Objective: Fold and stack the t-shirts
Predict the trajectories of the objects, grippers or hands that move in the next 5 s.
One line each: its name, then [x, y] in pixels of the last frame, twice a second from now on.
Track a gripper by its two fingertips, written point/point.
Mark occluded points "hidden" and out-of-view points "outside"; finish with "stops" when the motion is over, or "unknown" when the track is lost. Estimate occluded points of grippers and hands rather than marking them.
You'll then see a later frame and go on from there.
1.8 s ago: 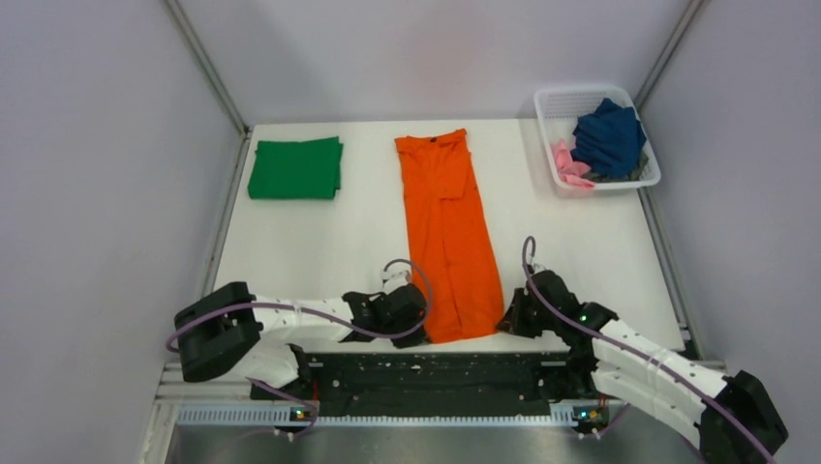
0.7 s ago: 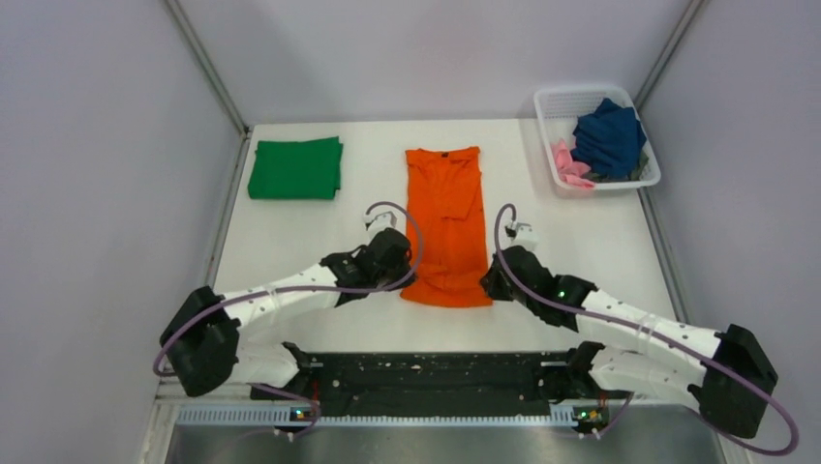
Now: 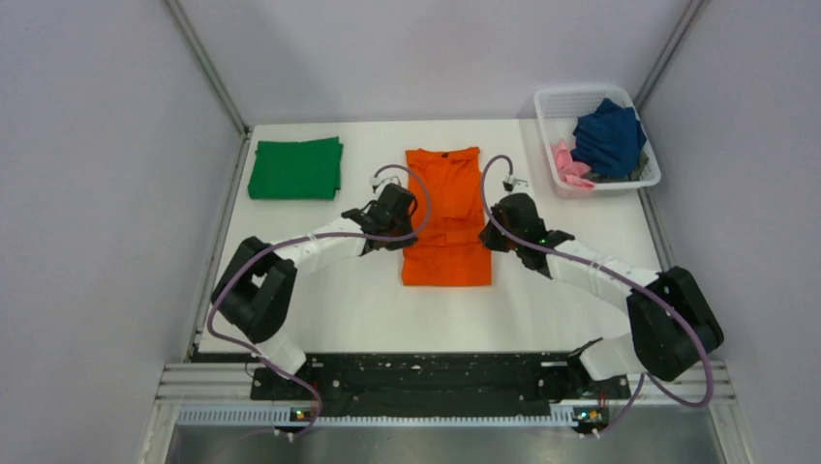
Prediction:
orange t-shirt: [446, 218] [446, 217] [445, 217] [445, 217] [444, 217] [445, 216] [446, 215] [449, 226] [446, 275] [446, 261] [447, 246]
robot's left gripper: [412, 240]/[412, 240] [396, 222]/[424, 213] [371, 265]/[403, 254] [339, 292]/[370, 279] [347, 295]/[377, 282] [391, 283]/[405, 275] [415, 274]/[415, 274] [414, 281]/[414, 281] [409, 342]/[409, 342] [408, 289]/[408, 289] [406, 235]/[406, 235]
robot's right gripper: [482, 235]/[482, 235] [472, 214]/[489, 219] [441, 240]/[469, 239] [417, 233]/[444, 230] [432, 205]/[464, 204] [486, 265]/[517, 273] [482, 270]/[503, 277] [483, 285]/[483, 285] [478, 345]/[478, 345] [486, 296]/[486, 296] [493, 238]/[493, 238]

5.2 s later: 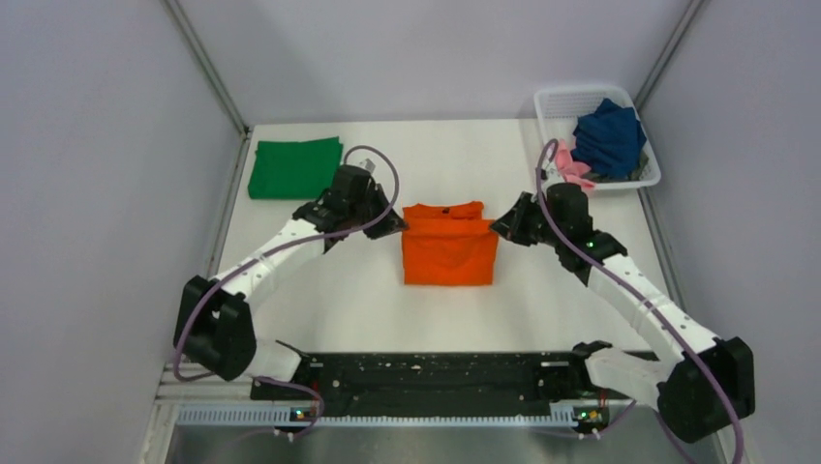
orange t-shirt: [448, 244] [447, 238] [450, 232] [452, 230] [453, 228] [402, 195] [358, 162] [325, 141] [309, 152] [298, 159] [297, 159]
robot's left gripper: [405, 226]/[405, 226] [406, 208]/[406, 208] [390, 203]/[416, 186] [391, 236]/[417, 223] [434, 223]/[434, 223] [376, 180]/[376, 180] [318, 149]/[318, 149] [303, 122]/[304, 122] [264, 127]/[293, 136] [289, 135]/[325, 136] [327, 224]/[363, 219]
robot's right gripper: [492, 225]/[493, 225] [488, 211]/[488, 211] [474, 184]/[497, 194] [497, 224]/[525, 230] [517, 249]/[547, 257] [515, 266]/[545, 273] [515, 265]/[545, 271] [516, 265]/[546, 271] [518, 264]/[549, 271] stops

